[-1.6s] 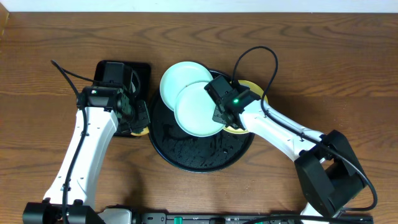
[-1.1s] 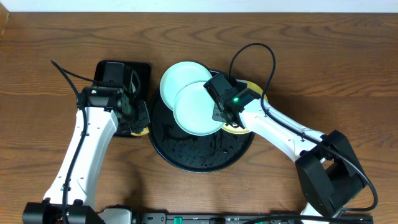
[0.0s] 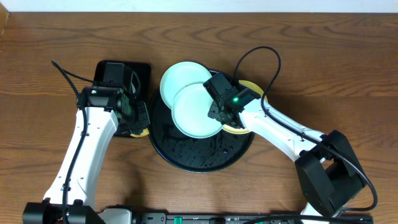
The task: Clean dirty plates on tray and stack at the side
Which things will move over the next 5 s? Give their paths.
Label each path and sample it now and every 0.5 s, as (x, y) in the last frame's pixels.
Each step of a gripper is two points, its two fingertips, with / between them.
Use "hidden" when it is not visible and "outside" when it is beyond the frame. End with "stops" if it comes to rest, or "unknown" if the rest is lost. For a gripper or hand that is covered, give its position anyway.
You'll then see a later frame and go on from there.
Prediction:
clean pale green plate: (198, 111) (195, 108) (192, 105) (192, 106) (193, 103) (203, 93) (204, 97) (203, 104) (203, 106) stops
stained yellow plate: (240, 107) (237, 110) (234, 114) (233, 116) (241, 123) stops
robot's right gripper: (216, 110)/(229, 116) (216, 114)/(227, 120) (218, 117)/(218, 117) (218, 116)/(218, 116) (223, 105)/(223, 105) (227, 86)/(227, 86) (233, 82)/(233, 82) (235, 82)/(235, 82) (219, 97)/(234, 100) (222, 114)/(233, 117) (225, 121)/(225, 121)

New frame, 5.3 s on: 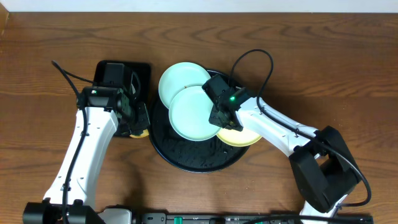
clean pale green plate: (196, 113) (198, 108) (208, 95) (216, 88) (224, 80) (215, 98) (206, 114) (203, 118) (203, 118) (203, 118) (198, 117)
robot's right gripper: (225, 120)/(225, 120) (228, 111)/(228, 111) (235, 94)/(235, 94) (250, 90)/(250, 90) (254, 83)/(254, 83) (253, 70)/(253, 70) (248, 76)/(248, 76) (224, 111)/(224, 111) (225, 126)/(232, 129) (212, 129)/(230, 137) (213, 133)/(226, 139)

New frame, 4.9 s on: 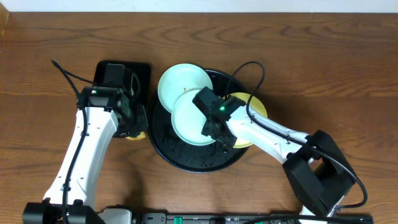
clean pale green plate: (198, 117) (194, 119) (190, 121) (187, 118) (188, 113) (193, 107) (199, 99) (205, 95) (207, 99) (204, 102) (200, 107)
robot's right gripper: (212, 132)/(227, 139) (217, 134)/(217, 134) (219, 129)/(219, 129) (215, 122)/(215, 122) (217, 118)/(217, 118) (222, 104)/(222, 104) (223, 85)/(223, 85) (225, 75)/(225, 75) (228, 73)/(228, 73) (226, 89)/(243, 90) (223, 114)/(235, 117)

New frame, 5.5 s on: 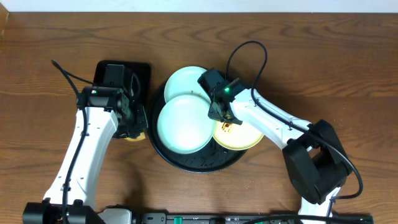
clean pale green plate: (186, 124) (178, 129) (175, 130) (184, 133) (185, 133) (185, 133) (185, 133) (181, 132) (180, 128) (178, 115) (177, 115)
robot's left gripper: (128, 130)/(137, 128) (128, 130)/(137, 128) (126, 130)/(136, 127) (122, 129)/(138, 125) (120, 127)/(135, 123) (102, 130)/(119, 125) stops
robot's right gripper: (226, 115)/(226, 115) (213, 113)/(232, 118) (199, 124)/(219, 127) (202, 121)/(222, 125) (195, 112)/(216, 115) (188, 133)/(209, 135) (195, 147)/(215, 150) (194, 144)/(208, 147) (199, 130)/(210, 134) (205, 125)/(205, 125) (205, 124)/(205, 124)

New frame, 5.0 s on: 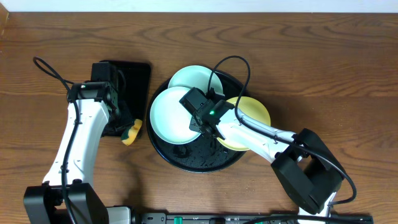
clean pale green plate: (177, 115) (176, 120) (177, 129) (179, 131) (177, 127) (175, 117) (175, 107) (213, 83) (258, 85) (295, 86) (295, 86)
stained pale green plate: (195, 91) (193, 92) (188, 93) (184, 95) (185, 96) stops
stained yellow plate: (242, 123) (242, 122) (241, 115) (239, 109) (240, 111) stops
robot's right gripper: (205, 124)/(205, 124) (204, 122)/(204, 122) (203, 120)/(203, 120) (207, 124)/(207, 124) (205, 121)/(205, 121) (200, 107)/(200, 107) (200, 96)/(200, 96) (236, 74)/(236, 74) (307, 67)/(307, 67) (336, 77)/(336, 77) (274, 74)/(303, 81)

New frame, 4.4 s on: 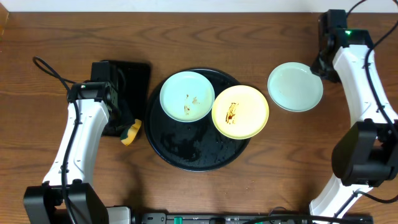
yellow and green sponge: (131, 133) (131, 133) (131, 133) (131, 133) (130, 131) (125, 126) stops
robot's left gripper: (104, 129)/(123, 123) (104, 129)/(123, 123) (104, 129)/(123, 123) (118, 140)/(138, 133) (134, 138)/(151, 130) (121, 133)/(138, 125) (123, 134)/(139, 125) (120, 129)/(136, 123) (108, 112)/(130, 113) (114, 113)/(133, 117) (126, 120)/(129, 121)
robot's right gripper: (335, 76)/(335, 76) (288, 72)/(316, 80) (238, 105)/(265, 109) (241, 114)/(267, 118) (242, 114)/(267, 119) (240, 115)/(266, 119) (239, 117)/(265, 121) stops

